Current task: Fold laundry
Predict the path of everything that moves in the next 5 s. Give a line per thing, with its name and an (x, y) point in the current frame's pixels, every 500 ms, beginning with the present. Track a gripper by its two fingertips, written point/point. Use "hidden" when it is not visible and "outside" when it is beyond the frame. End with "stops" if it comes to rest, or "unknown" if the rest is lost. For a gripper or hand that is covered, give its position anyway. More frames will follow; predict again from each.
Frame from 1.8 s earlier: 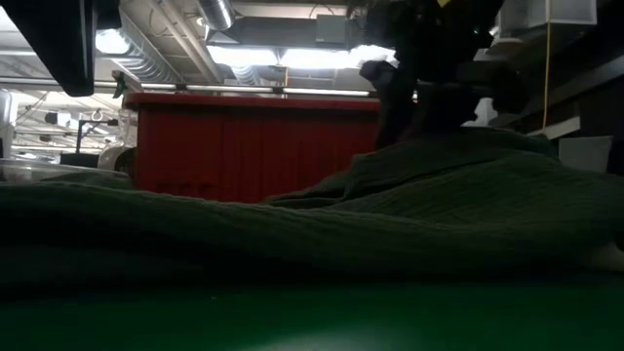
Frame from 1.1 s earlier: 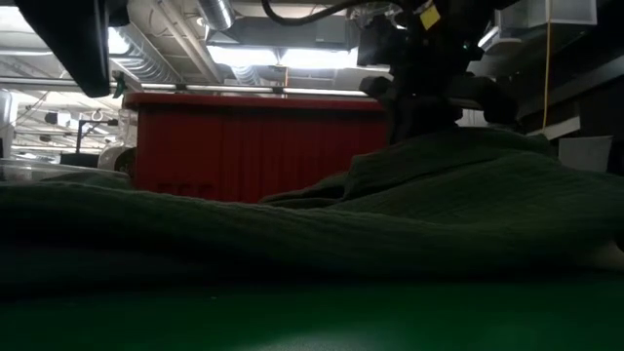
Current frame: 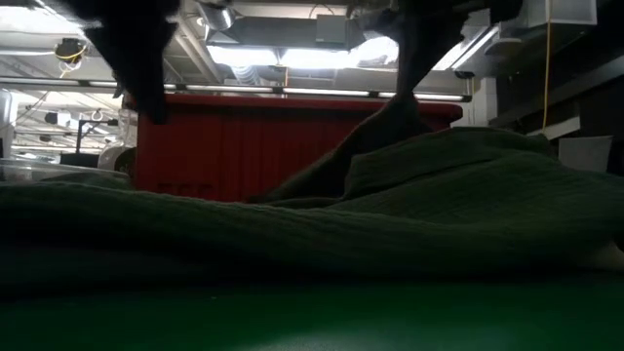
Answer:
dark green button shirt: (327, 214) (328, 209) (329, 209) (324, 203) (318, 196) (314, 187) (311, 177) (311, 181) (312, 194) (314, 207) (316, 209)
left gripper: (157, 122)/(163, 123) (185, 155)/(190, 155) (173, 189)/(178, 188) (139, 180)/(145, 179) (103, 160)/(109, 160) outside outside outside outside outside outside
right gripper: (402, 98)/(408, 98) (428, 71)/(433, 71) (434, 66)/(440, 66) (444, 61)/(449, 61) (456, 55)/(462, 55) outside outside outside outside outside outside

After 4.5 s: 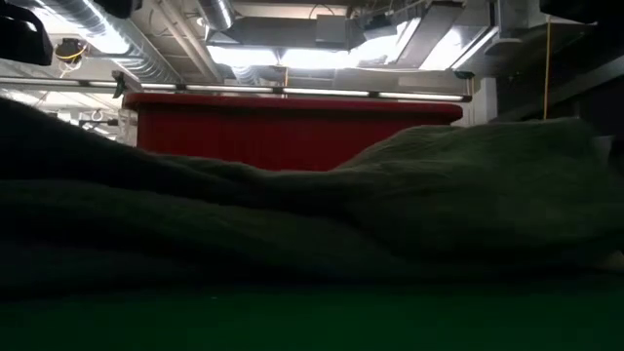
dark green button shirt: (314, 207) (316, 209) (317, 212) (318, 215) (320, 218) (318, 217) (317, 215) (316, 216) (317, 218) stops
right gripper: outside outside outside outside (597, 216)/(609, 216) (596, 210)/(612, 210) (595, 203)/(615, 203) (572, 199)/(592, 199) (533, 197)/(553, 197) (495, 196)/(513, 196) (480, 196)/(497, 196)

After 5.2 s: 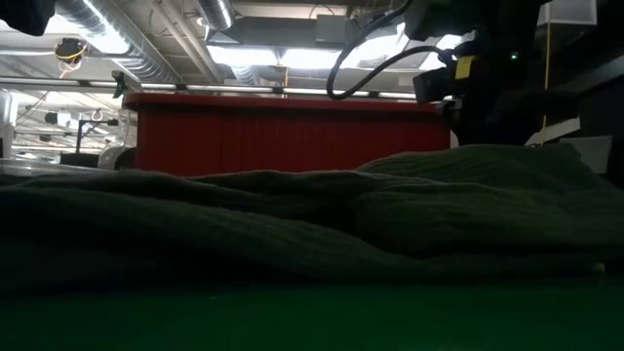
dark green button shirt: (318, 222) (317, 222) (312, 217) (312, 217) (312, 217) (312, 217) (312, 217) (314, 216) (315, 203) (316, 190) (382, 183)
right gripper: (481, 196)/(497, 196) (481, 196)/(497, 196) (481, 196)/(498, 196) (483, 196)/(500, 196) (485, 196)/(502, 196) (486, 196)/(502, 196) (487, 185)/(511, 183) (490, 154)/(519, 151) (495, 141)/(525, 135) (499, 129)/(531, 119) (502, 121)/(534, 109)

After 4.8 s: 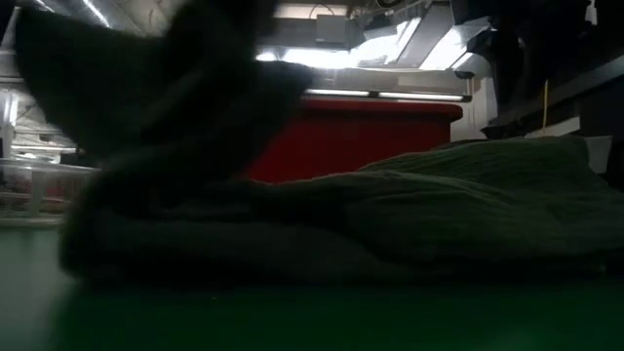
dark green button shirt: (317, 182) (431, 180) (475, 176) (487, 175) (492, 177) (488, 186) (484, 194) (483, 198) (483, 198) (481, 200) (477, 196)
left gripper: (200, 76)/(208, 74) (450, 36)/(458, 34) (576, 22)/(584, 19) (605, 49)/(614, 43) (599, 76)/(610, 66) (561, 64)/(581, 44) (523, 52)/(551, 22) (423, 83)/(447, 56) (364, 138)/(386, 122) (355, 166)/(373, 157) (333, 155)/(345, 151)
right gripper: (502, 121)/(534, 109) (502, 121)/(534, 109) (503, 121)/(535, 109) (512, 117)/(544, 106) (522, 112)/(554, 102) outside outside (556, 122)/(597, 122) (553, 142)/(593, 142) (545, 156)/(572, 156) (524, 119)/(538, 120)

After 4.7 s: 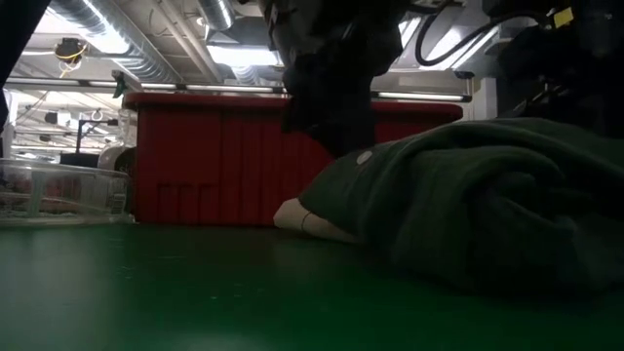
dark green button shirt: (481, 202) (475, 191) (464, 187) (457, 190) stops
left gripper: (349, 171)/(365, 165) (322, 144)/(331, 141) (306, 142)/(314, 140) (304, 149)/(317, 146) (303, 131)/(323, 116) (341, 118)/(375, 90) (367, 164)/(410, 150) (376, 199)/(412, 198) (387, 207)/(409, 204) (393, 210)/(408, 207) (396, 212)/(408, 208)
right gripper: (541, 156)/(561, 156) (512, 95)/(524, 95) (486, 95)/(497, 96) (471, 114)/(490, 115) (482, 93)/(504, 87) (522, 82)/(551, 75) outside outside outside outside outside

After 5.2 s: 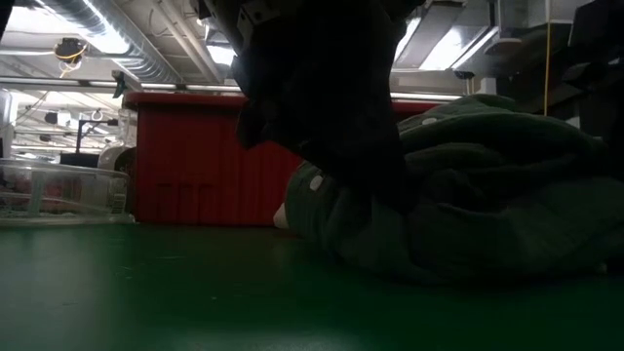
left gripper: (398, 213)/(409, 209) (357, 213)/(367, 209) (272, 233)/(286, 231) (255, 219)/(281, 220) (212, 178)/(232, 177) (170, 136)/(184, 133) (158, 113)/(165, 85) (223, 134)/(240, 81) (264, 154)/(286, 106) (267, 188)/(294, 138) (261, 225)/(294, 172)

